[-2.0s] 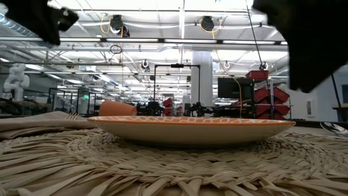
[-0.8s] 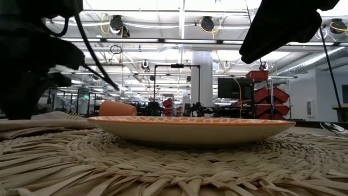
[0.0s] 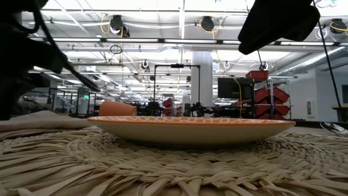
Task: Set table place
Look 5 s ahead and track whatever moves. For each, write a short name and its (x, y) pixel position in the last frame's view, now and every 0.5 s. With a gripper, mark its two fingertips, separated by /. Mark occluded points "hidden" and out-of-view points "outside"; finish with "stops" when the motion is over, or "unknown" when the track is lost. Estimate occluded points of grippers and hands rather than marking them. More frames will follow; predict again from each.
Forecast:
round woven placemat: (177, 160) (177, 160) (177, 160) (177, 160) (177, 160) (177, 160) (175, 159) (173, 157) (167, 151) (151, 145) (156, 146)
orange-rimmed plate: (191, 130) (191, 130) (191, 130) (191, 130) (191, 130) (191, 130) (185, 129) (174, 127) (164, 125) (159, 124) (164, 124)
metal fork: (57, 118) (41, 118) (41, 118) (41, 118) (41, 118) hidden hidden hidden (41, 118) stops
robot's left gripper: outside outside outside outside (7, 104)/(2, 104) (31, 135)/(27, 135) (49, 143)/(46, 143) (60, 143)/(57, 144) (77, 134)/(75, 135) (87, 105)/(85, 104) (84, 97)/(82, 96)
robot's right gripper: (242, 42)/(242, 50) (249, 25)/(248, 37) (259, 27)/(257, 39) (339, 64)/(330, 72) outside outside (340, 173)/(333, 173) (285, 162)/(283, 163) (264, 155)/(264, 155) (246, 106)/(246, 108) (242, 107)/(243, 109)

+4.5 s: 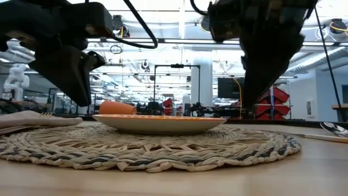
round woven placemat: (151, 145) (156, 146) (161, 147) (165, 148) (170, 150) (175, 151) stops
orange-rimmed plate: (159, 124) (164, 124) (168, 124) (172, 124) (177, 124) (181, 125) stops
robot's left gripper: (87, 105)/(85, 104) (84, 97)/(82, 96) (79, 70)/(76, 69) (83, 63)/(80, 62) (79, 61)/(76, 60) (70, 60)/(67, 58) (52, 55)/(48, 54) (46, 53)/(41, 52) (32, 53)/(26, 52) (23, 60)/(17, 59) (1, 55)/outside
robot's right gripper: (246, 106)/(246, 108) (242, 107)/(243, 109) (267, 142)/(268, 142) (303, 150)/(301, 149) (288, 131)/(288, 131) (314, 123)/(313, 121) (323, 129)/(324, 126) (314, 138)/(317, 136) (318, 139)/(321, 138) (316, 132)/(319, 132) (334, 95)/(337, 95)

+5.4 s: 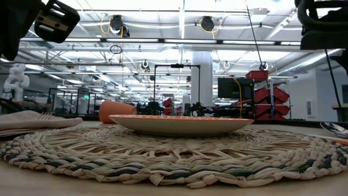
metal spoon: (336, 130) (336, 130) (334, 130) (331, 130) (328, 130) (324, 130) (321, 130) (318, 130) (314, 131) stops
robot's left gripper: (7, 54)/outside outside stops
robot's right gripper: outside outside outside outside (346, 141)/outside (336, 139)/(341, 138) (321, 137)/(325, 136) (315, 137)/(322, 135) (311, 134)/(320, 132) (326, 131)/(336, 129) (296, 97)/(305, 95)

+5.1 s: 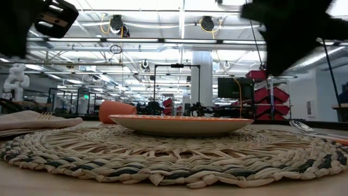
orange cup: (117, 112) (117, 112) (117, 112) (117, 112) (118, 112) (122, 112) (132, 106) (148, 83) (175, 85) (194, 93) (205, 95)
robot's left gripper: (18, 54)/(11, 53) (107, 23)/(107, 22) (113, 73)/(113, 73) (101, 90)/(107, 87) (99, 99)/(105, 96) (114, 109)/(118, 106) (128, 103)/(128, 103) (146, 72)/(146, 72) (165, 85)/(165, 85) (198, 82)/(198, 82) (199, 96)/(199, 96)
robot's right gripper: (271, 80)/(279, 80) (217, 35)/(222, 38) (211, 43)/(215, 43) (217, 40)/(219, 40) (218, 40)/(220, 40) (218, 39)/(221, 39) (218, 39)/(221, 39) (240, 71)/(243, 71) (293, 80)/(291, 87) outside/(345, 44) outside

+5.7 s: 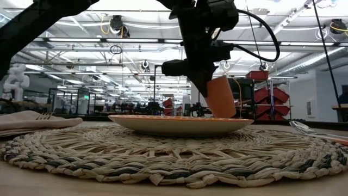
orange cup: (220, 97) (219, 101) (227, 105) stops
robot's left gripper: (205, 94)/(205, 94) (207, 93)/(205, 94) (215, 90)/(212, 92) (217, 91)/(214, 93) (217, 88)/(214, 90) (226, 70)/(223, 72) (207, 30)/(206, 32) outside (78, 32)/(76, 32) (74, 49)/(74, 49) outside
robot's right gripper: outside outside outside outside outside outside outside outside (314, 17)/(312, 21) (306, 54)/(306, 57) outside

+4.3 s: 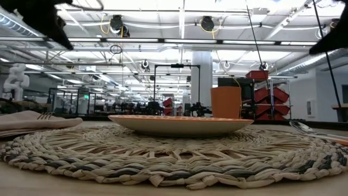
robot's left gripper: (70, 53)/(69, 52) (94, 18)/(93, 16) outside outside outside (94, 44)/(94, 42) (112, 51)/(112, 50) (120, 70)/(120, 70) (116, 67)/(117, 68) (99, 69)/(99, 69) (97, 59)/(97, 59)
robot's right gripper: (311, 47)/(310, 49) (309, 22)/(306, 27) outside outside outside (289, 13)/(286, 15) (265, 23)/(263, 25) (253, 55)/(253, 57) (254, 45)/(254, 46) (260, 35)/(260, 36) (269, 25)/(268, 27)

